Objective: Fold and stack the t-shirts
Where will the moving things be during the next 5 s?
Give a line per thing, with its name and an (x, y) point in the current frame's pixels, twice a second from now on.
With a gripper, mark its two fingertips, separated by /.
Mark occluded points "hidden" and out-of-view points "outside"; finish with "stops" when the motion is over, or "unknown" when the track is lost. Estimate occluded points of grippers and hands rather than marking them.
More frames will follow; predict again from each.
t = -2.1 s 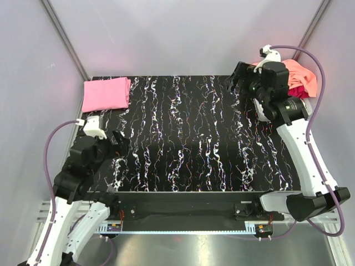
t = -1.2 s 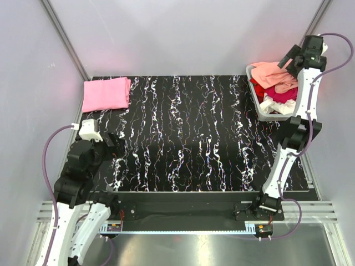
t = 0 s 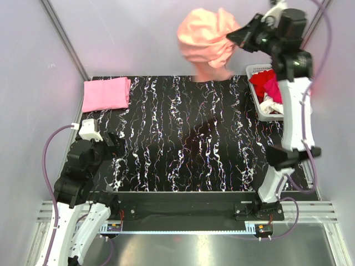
salmon t-shirt: (207, 42) (207, 97) (219, 140) (219, 140) (219, 140) (219, 140) (199, 140) (184, 146) (183, 147) (184, 150) (185, 154)
magenta t-shirt: (282, 88) (285, 85) (289, 82) stops
robot's left gripper: (103, 142)/(124, 139) (103, 142)/(124, 139) (128, 146)/(146, 147) (197, 155)/(214, 164) (205, 161)/(217, 168) (209, 164)/(209, 164) (151, 129)/(151, 129) (135, 154)/(135, 154) (135, 159)/(135, 159) (126, 149)/(126, 149) (125, 146)/(125, 146)
robot's right gripper: (231, 36)/(231, 36) (234, 111)/(249, 121) (238, 123)/(254, 132) (232, 139)/(249, 147) (235, 140)/(252, 148) (235, 140)/(252, 148) (234, 141)/(251, 149) (211, 111)/(228, 116) (196, 116)/(207, 119) (207, 147)/(215, 149) (204, 128)/(217, 132)

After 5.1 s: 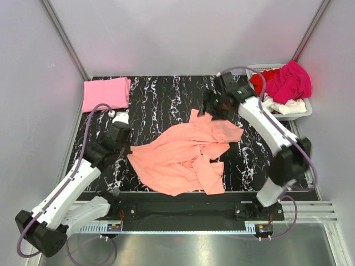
salmon t-shirt: (185, 155) (185, 155) (185, 155) (185, 155) (181, 144) (181, 131) (184, 132) (177, 138) (197, 150) (206, 156) (206, 156)
robot's left gripper: (125, 145)/(125, 145) (126, 144)/(126, 144) (128, 145)/(128, 145) (128, 145)/(128, 145) (122, 132)/(122, 132) (85, 104)/(85, 104) (44, 103)/(44, 103) (87, 55)/(87, 55) (121, 83)/(139, 82) (139, 114)/(157, 113) (151, 134)/(167, 132)
robot's right gripper: (199, 116)/(212, 120) (193, 109)/(205, 109) (189, 112)/(199, 112) (194, 111)/(194, 111) (200, 94)/(200, 94) (267, 65)/(267, 65) (293, 94)/(293, 94) (266, 60)/(266, 60) (229, 91)/(246, 96) (219, 105)/(236, 110) (203, 124)/(219, 128)

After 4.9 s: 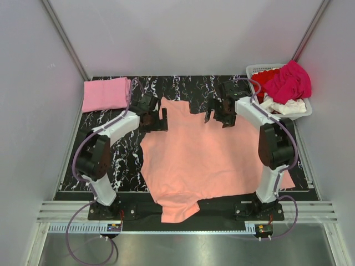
salmon t-shirt: (206, 156) (203, 154) (194, 150) (193, 149) (191, 148) (186, 144) (177, 135) stops
robot's left gripper: (150, 131)/(167, 130) (144, 127)/(160, 126) (130, 111)/(145, 111) (129, 121)/(145, 120) (148, 125)/(163, 124) (148, 111)/(162, 111) (136, 104)/(151, 102) (135, 126)/(153, 124) (137, 189)/(154, 187) (136, 200)/(152, 197) (137, 200)/(146, 199)
robot's right gripper: (206, 122)/(222, 126) (195, 116)/(209, 120) (182, 104)/(194, 111) (180, 100)/(192, 108) (195, 106)/(211, 111) (199, 145)/(213, 148) (195, 142)/(209, 145) stops

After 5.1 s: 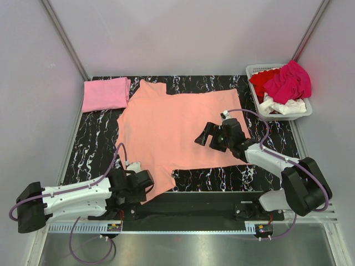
salmon t-shirt: (177, 135) (177, 135) (177, 135) (177, 135) (177, 135) (178, 135) (180, 134) (182, 129) (181, 124) (181, 122) (181, 121)
robot's left gripper: (138, 200)/(144, 199) (147, 198)/(147, 198) (148, 188)/(148, 188) (143, 188)/(143, 188) (141, 188)/(141, 188) (140, 185)/(140, 185) (140, 174)/(140, 174) (135, 145)/(135, 145) (134, 126)/(134, 126) (133, 120)/(133, 120) (132, 120)/(133, 120)
robot's right gripper: (196, 141)/(209, 145) (199, 140)/(213, 145) (248, 142)/(260, 156) (256, 156)/(262, 168) (255, 159)/(256, 161) (250, 159)/(250, 159) (249, 159)/(249, 159) (251, 144)/(251, 144) (252, 134)/(252, 134) (251, 131)/(251, 131) (251, 129)/(251, 129)

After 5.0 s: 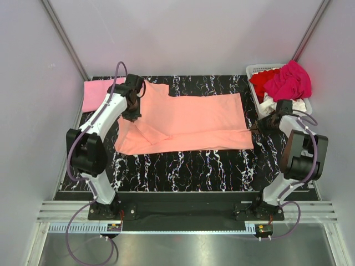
salmon t-shirt: (181, 121) (181, 121) (181, 121) (184, 123) (188, 126) stops
robot's left gripper: (132, 121)/(132, 121) (122, 117)/(139, 116) (126, 148)/(140, 144) (125, 157)/(139, 152) (125, 159)/(139, 155) (125, 153)/(135, 148) (121, 157)/(129, 153) (122, 156)/(128, 152) stops
robot's right gripper: (251, 129)/(251, 129) (251, 113)/(258, 126) (240, 134)/(246, 143) (241, 140)/(248, 150) (250, 142)/(261, 155) (183, 120)/(196, 121) (156, 140)/(166, 136) (156, 146)/(163, 142) (157, 142)/(160, 140) (160, 139)/(160, 139) (171, 126)/(171, 126)

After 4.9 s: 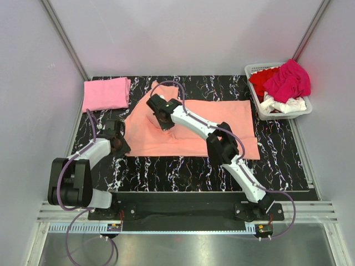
robot's left gripper: (123, 155)/(128, 152) (124, 155)/(128, 152) (122, 152)/(128, 149) (131, 148)/(136, 144) (128, 159)/(134, 155) (126, 158)/(132, 154) (145, 153)/(151, 150) (135, 157)/(140, 154) (131, 158)/(136, 155) (135, 149)/(142, 146) (127, 155)/(133, 152)
robot's right gripper: (169, 128)/(169, 128) (167, 118)/(176, 114) (196, 123)/(209, 121) (222, 143)/(235, 146) (222, 147)/(235, 151) (222, 149)/(234, 153) (207, 157)/(208, 157) (225, 157)/(225, 157) (226, 152)/(233, 159) (239, 145)/(242, 147) (236, 145)/(242, 150)

